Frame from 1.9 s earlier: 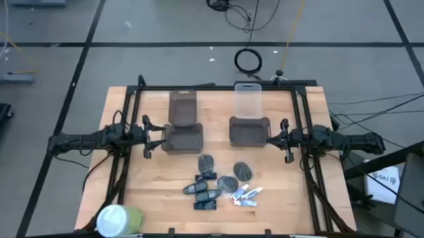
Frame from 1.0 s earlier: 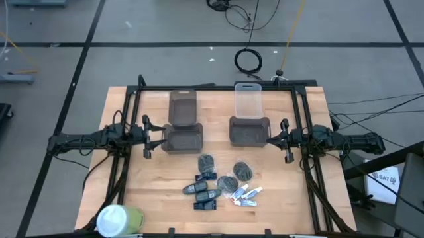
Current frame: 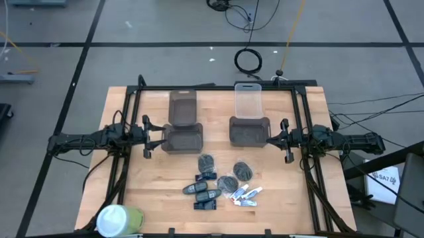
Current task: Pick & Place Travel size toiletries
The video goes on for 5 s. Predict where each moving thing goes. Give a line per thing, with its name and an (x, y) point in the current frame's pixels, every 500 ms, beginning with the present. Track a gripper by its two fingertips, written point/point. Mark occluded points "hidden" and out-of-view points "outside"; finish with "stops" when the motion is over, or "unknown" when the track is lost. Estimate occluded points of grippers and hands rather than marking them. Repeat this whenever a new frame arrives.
robot's right gripper: (267, 141)/(267, 140) (267, 141)/(267, 140) (268, 140)/(268, 140) (267, 138)/(267, 138) (278, 140)/(278, 140) (273, 164)/(267, 154) (246, 174)/(244, 163) (245, 182)/(243, 172) (245, 178)/(244, 169) (247, 175)/(246, 166) (248, 175)/(247, 167)

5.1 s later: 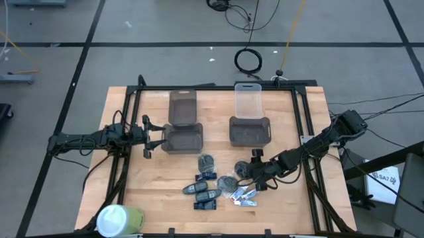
robot's right gripper: (248, 175)/(247, 167) (248, 174)/(248, 169) (248, 172)/(248, 170) (248, 171)/(248, 171) (245, 172)/(245, 171) (248, 173)/(248, 164) (252, 171)/(253, 163) (254, 168)/(254, 164) (253, 166)/(253, 166) stops

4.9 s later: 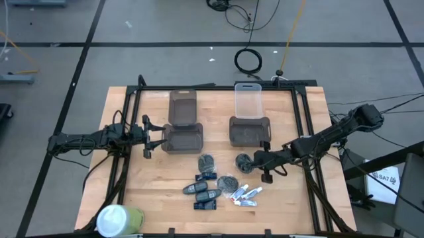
black bagged hair ties: (244, 163) (240, 167) (240, 171) (239, 155) (239, 137) (240, 119) (245, 106) (248, 100) (250, 97) (247, 92) (246, 95)
robot's right gripper: (251, 164)/(251, 164) (248, 168)/(248, 168) (247, 171)/(247, 171) (246, 157)/(246, 157) (243, 137)/(243, 137) (245, 120)/(245, 120) (249, 109)/(249, 109) (253, 104)/(253, 104) (254, 101)/(254, 101) (252, 96)/(252, 96) (250, 99)/(250, 99)

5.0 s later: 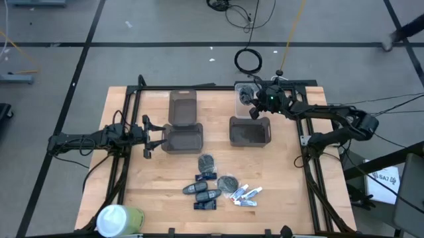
black bagged hair ties: (246, 95) (247, 99) (247, 99) (248, 100) (248, 100) (248, 101) (248, 105) stops
robot's right gripper: (250, 99)/(250, 99) (251, 102)/(251, 102) (251, 102)/(251, 102) (252, 104)/(252, 104) (252, 104)/(252, 104) (252, 105)/(252, 104) (251, 105)/(252, 104) (248, 100)/(251, 97) (239, 119)/(240, 112) (237, 163)/(235, 155) (235, 178)/(234, 170)

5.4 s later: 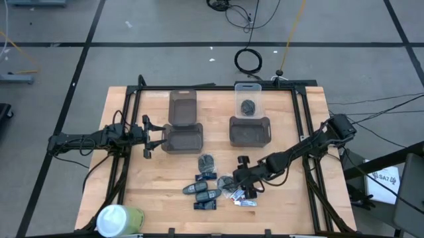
black bagged hair ties: (227, 184) (227, 184) (226, 184) (226, 184) (225, 182) (226, 180) (230, 177) (235, 174) (242, 171) (248, 170) (250, 165)
robot's right gripper: (235, 185)/(234, 177) (234, 183)/(233, 176) (234, 185)/(233, 177) (233, 179)/(233, 176) (232, 176)/(232, 176) (233, 176)/(233, 176) (235, 174)/(235, 174) (241, 170)/(241, 170) (250, 165)/(250, 165) (255, 167)/(255, 167) (256, 161)/(256, 161)

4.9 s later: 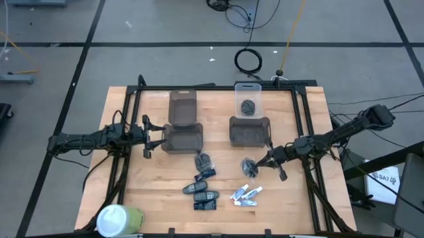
black bagged hair ties: (250, 168) (250, 155) (248, 139) (250, 123) (254, 110) (253, 105) (251, 100) stops
robot's right gripper: (256, 163)/(256, 163) (257, 152)/(257, 152) (256, 138)/(256, 138) (257, 124)/(257, 124) (261, 113)/(261, 113) (263, 109)/(263, 109) (261, 95)/(261, 95) (256, 100)/(256, 100) stops

